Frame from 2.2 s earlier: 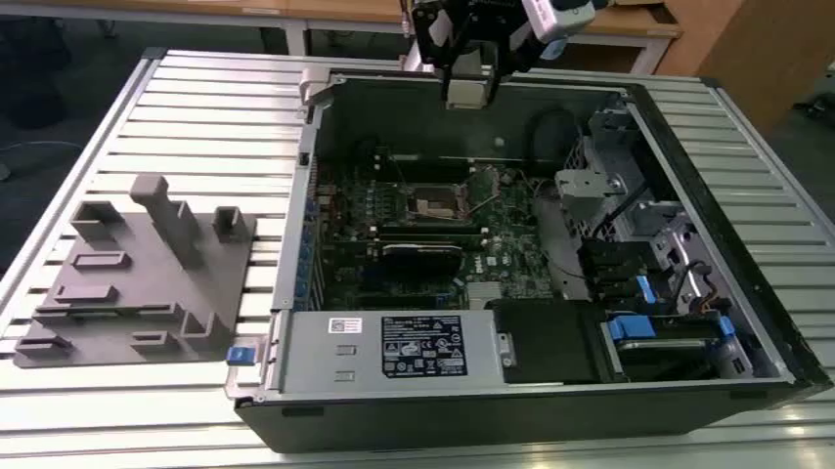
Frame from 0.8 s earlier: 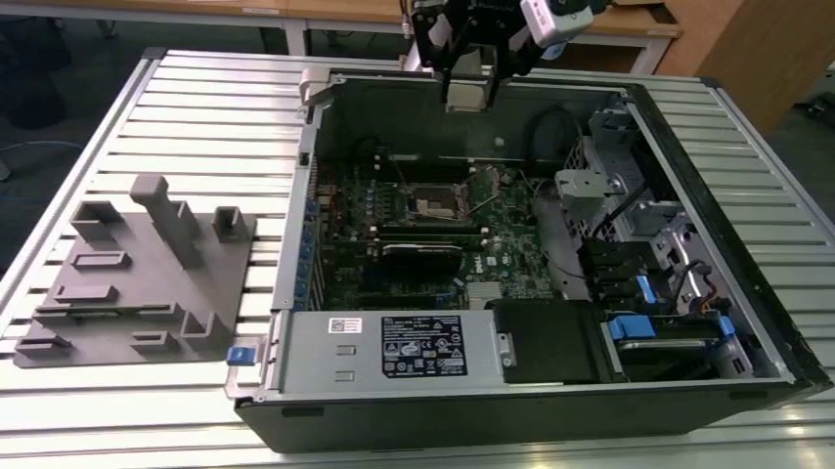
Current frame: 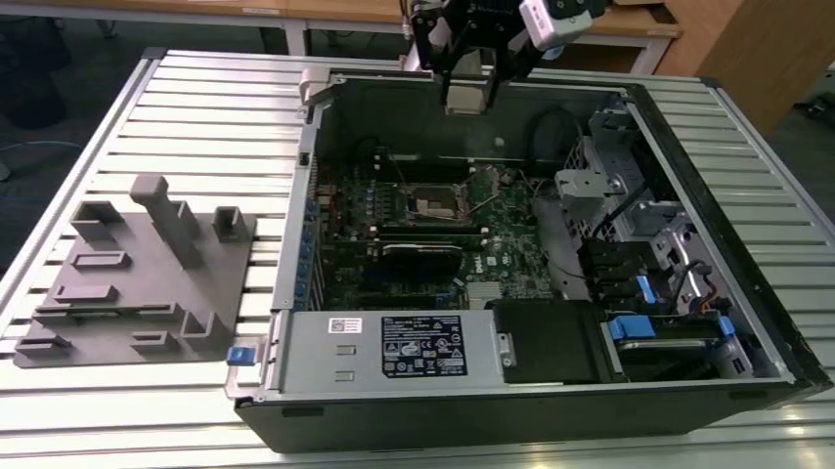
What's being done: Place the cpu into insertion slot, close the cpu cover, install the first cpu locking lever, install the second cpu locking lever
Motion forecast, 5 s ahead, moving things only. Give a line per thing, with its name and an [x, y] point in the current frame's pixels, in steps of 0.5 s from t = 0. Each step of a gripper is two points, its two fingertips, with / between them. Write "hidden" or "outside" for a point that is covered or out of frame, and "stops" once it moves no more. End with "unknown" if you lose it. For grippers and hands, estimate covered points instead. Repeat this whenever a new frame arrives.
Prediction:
silver cpu chip: [465, 100] [464, 102] [464, 105] [464, 107] [463, 109] [463, 112] [462, 114] [461, 117] [461, 120] stops
gripper: [486, 101]/[446, 99] [485, 105]/[446, 102] [485, 106]/[445, 104] [484, 108]/[445, 105] [484, 110]/[445, 107] [483, 112]/[444, 110] [482, 115]/[444, 112] [482, 118]/[444, 115] [481, 121]/[443, 118] [480, 124]/[443, 122] [479, 128]/[442, 125]

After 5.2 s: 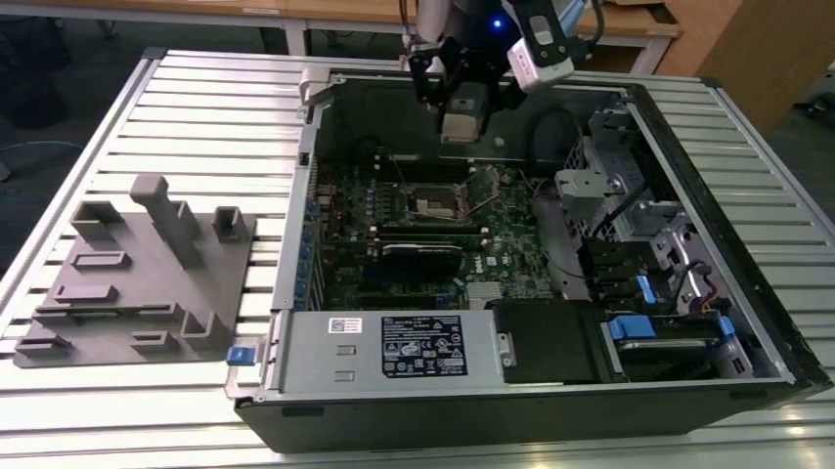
silver cpu chip: [459, 128] [458, 131] [457, 135] [457, 138] [457, 138] [456, 139] [456, 141] stops
gripper: [479, 129]/[442, 127] [478, 133]/[441, 130] [477, 136]/[440, 134] [476, 139]/[440, 136] [476, 139]/[440, 137] [476, 140]/[440, 138] stops

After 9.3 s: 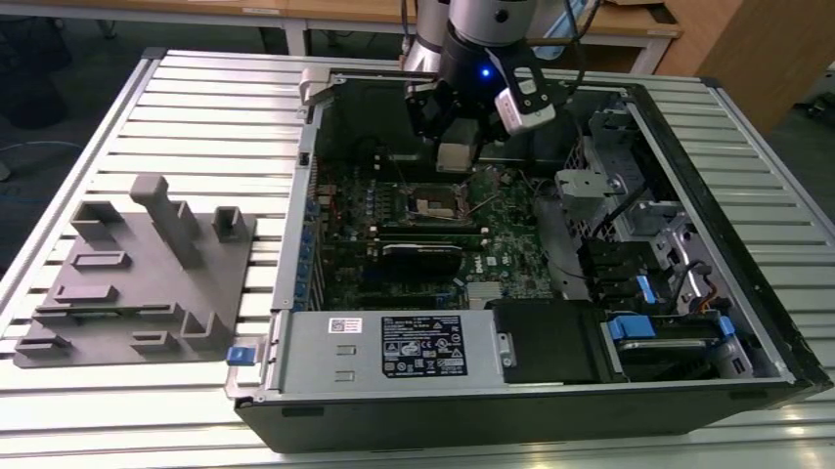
silver cpu chip: [453, 158] [453, 159] [453, 161] [452, 163] [451, 166] [451, 168] [451, 171] [450, 174] [449, 177] stops
gripper: [472, 158]/[437, 156] [472, 158]/[437, 156] [471, 159]/[437, 158] [470, 163]/[436, 161] [469, 167]/[435, 165] [469, 169]/[435, 167] [468, 172]/[435, 171] [468, 175]/[434, 173] [467, 178]/[434, 176] stops

